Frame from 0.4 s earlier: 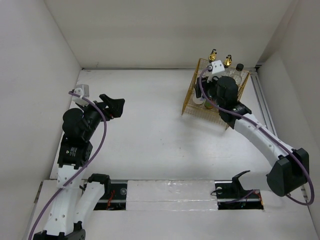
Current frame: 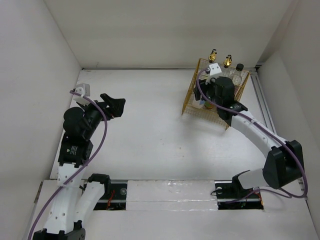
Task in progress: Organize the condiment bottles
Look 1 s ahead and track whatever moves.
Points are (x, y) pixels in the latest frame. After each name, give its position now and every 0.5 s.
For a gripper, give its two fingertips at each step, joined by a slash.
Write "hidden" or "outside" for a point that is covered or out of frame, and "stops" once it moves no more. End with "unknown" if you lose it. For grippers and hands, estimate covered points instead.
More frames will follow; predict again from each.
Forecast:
robot's right gripper: (194, 89)/(205, 85) (190, 96)/(204, 92) (200, 80)/(219, 75)

